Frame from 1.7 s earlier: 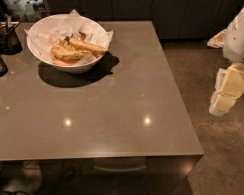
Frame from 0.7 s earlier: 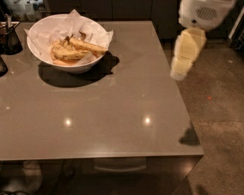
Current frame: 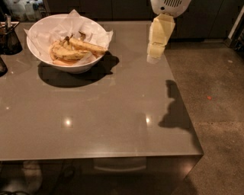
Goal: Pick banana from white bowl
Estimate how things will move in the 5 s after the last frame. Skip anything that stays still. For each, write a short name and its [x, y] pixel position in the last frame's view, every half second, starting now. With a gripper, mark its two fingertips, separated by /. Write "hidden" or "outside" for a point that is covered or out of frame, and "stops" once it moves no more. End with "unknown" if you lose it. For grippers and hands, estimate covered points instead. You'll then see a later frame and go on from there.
robot gripper: [152, 61]/[157, 8] [135, 51]/[139, 4] [121, 44]/[125, 2] [110, 39]/[113, 1] [102, 35]/[104, 1] [96, 33]/[98, 3] [94, 34]/[96, 8] [91, 39]/[93, 16] [87, 42]/[89, 23] [86, 44]/[88, 26] [85, 46]/[87, 29]

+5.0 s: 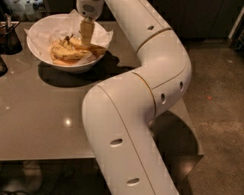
spotted yellow banana: [88, 46] [88, 46] [88, 46] [88, 46] [89, 45] [89, 44] [87, 38] [85, 28] [85, 24] [87, 22] [88, 24]
robot gripper: [85, 46]/[87, 29] [85, 48]/[87, 32] [84, 50]/[86, 35] [84, 53]/[86, 38] [86, 53]/[88, 41] [87, 52]/[89, 43] [86, 46]/[87, 38] [84, 36]/[86, 28] [85, 32]/[87, 25] [87, 32]/[88, 23] [88, 34]/[89, 25]

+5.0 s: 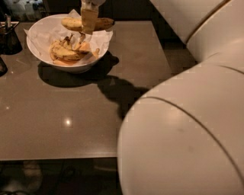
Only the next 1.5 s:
spotted yellow banana: [88, 24] [89, 36] [86, 40] [83, 40]
robot gripper: [88, 34]/[89, 25] [89, 46]/[90, 37] [86, 51]/[87, 42] [82, 52]/[84, 42]

